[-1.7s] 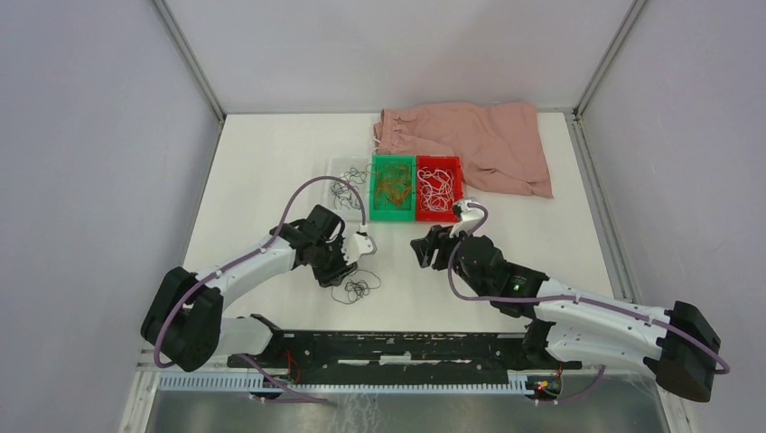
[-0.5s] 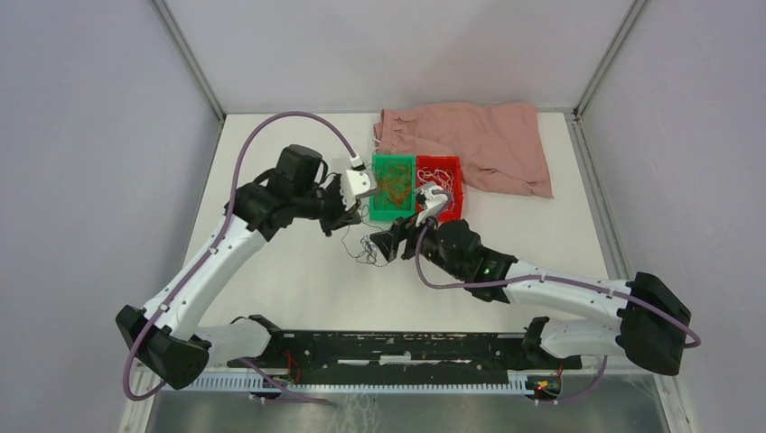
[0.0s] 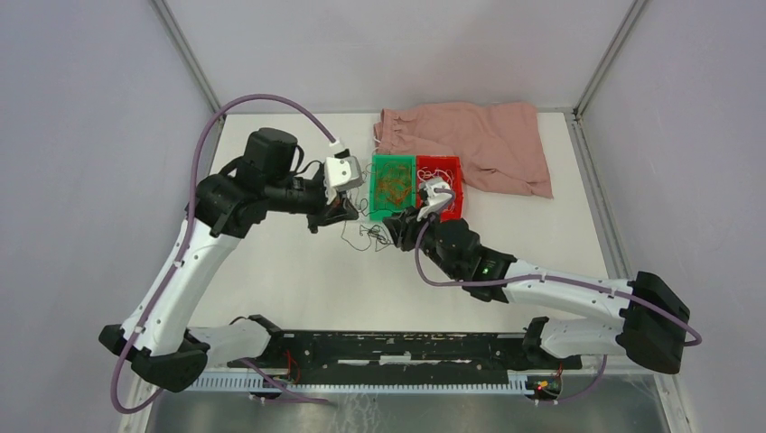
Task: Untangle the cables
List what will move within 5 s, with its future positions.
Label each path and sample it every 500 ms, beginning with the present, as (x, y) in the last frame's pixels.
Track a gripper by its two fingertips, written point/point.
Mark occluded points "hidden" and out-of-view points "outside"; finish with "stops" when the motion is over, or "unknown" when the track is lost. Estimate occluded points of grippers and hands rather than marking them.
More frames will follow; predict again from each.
thin black cable: (369, 236) (375, 217) (362, 193) (347, 184) (349, 188) (350, 190) (353, 194) (357, 190) (353, 170) (349, 166) (347, 165)
robot's left gripper: (359, 216)/(359, 216) (323, 193)/(323, 193) (301, 166)/(301, 166) (309, 142)/(309, 142) (334, 169)/(334, 169) (344, 173)/(344, 173) (360, 184)/(360, 184) (347, 138)/(347, 138) (327, 99)/(327, 99) (330, 115)/(330, 115) (303, 80)/(303, 80)
robot's right gripper: (384, 217)/(392, 214) (422, 209)/(428, 206) (442, 208)/(446, 205) (422, 213)/(442, 197) (365, 223)/(386, 201) (343, 203)/(354, 194) (339, 177)/(354, 171) (360, 218)/(377, 212) (367, 225)/(390, 217) (354, 227)/(374, 213) (369, 250)/(390, 237)

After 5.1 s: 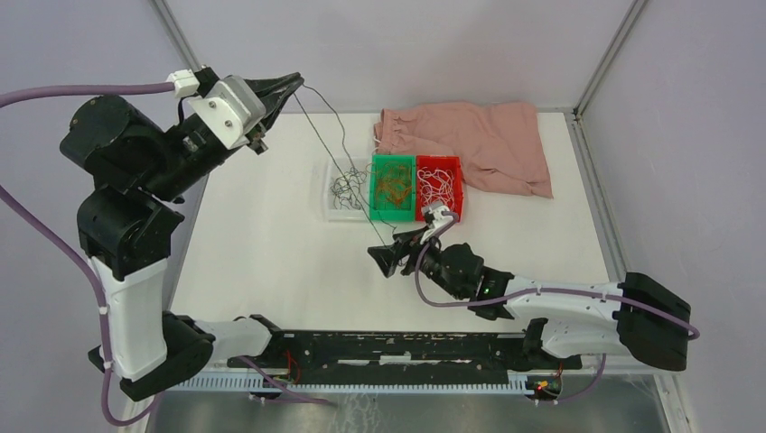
thin black cable: (346, 165) (336, 157) (359, 228) (375, 257) (386, 271) (392, 275) (392, 275) (379, 268) (377, 268) (369, 253) (371, 227)
robot's left gripper: (299, 72)/(299, 72) (283, 105)/(283, 105) (327, 201)/(333, 228) (344, 198)/(351, 242) (368, 224)/(373, 253) (370, 245)/(366, 279) (370, 239)/(370, 262) (367, 247)/(367, 247) (360, 243)/(360, 243) (362, 232)/(362, 232) (362, 218)/(362, 218)
robot's right gripper: (370, 247)/(393, 235) (399, 204)/(416, 207) (390, 207)/(398, 203) (384, 228)/(392, 215) (372, 245)/(378, 228) (369, 244)/(375, 226) (369, 244)/(374, 226) (367, 245)/(383, 211) (359, 241)/(380, 213) (378, 242)/(400, 218) (380, 232)/(407, 220)

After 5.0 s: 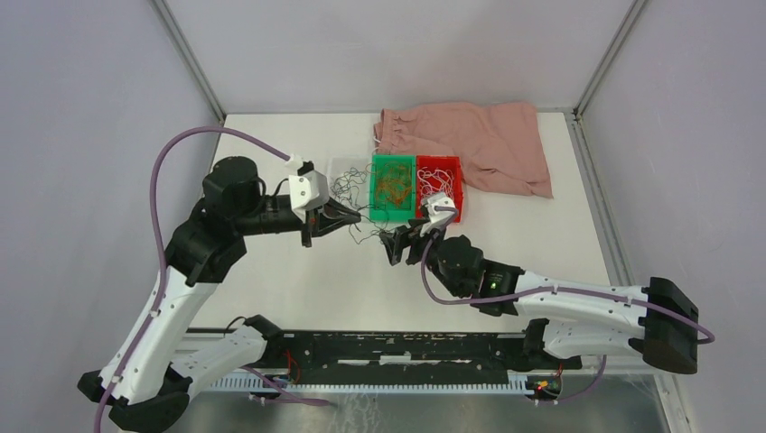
thin black cable: (371, 225) (373, 232) (365, 224) (350, 192) stops
robot's left gripper: (362, 217)/(362, 217) (361, 210)/(361, 210) (350, 186)/(350, 186) (343, 160)/(343, 160) (343, 150)/(343, 150) (357, 167)/(357, 167) (331, 140)/(349, 162) (303, 139)/(324, 160) (283, 207)/(309, 215) (279, 210)/(306, 214) (279, 201)/(308, 204)
robot's right gripper: (381, 232)/(408, 220) (393, 219)/(417, 213) (421, 236)/(445, 232) (435, 250)/(459, 243) (440, 251)/(464, 244) (448, 249)/(471, 242) (445, 240)/(471, 234) (457, 219)/(494, 217) (521, 211)/(556, 222) (519, 209)/(552, 217) (512, 203)/(545, 208)

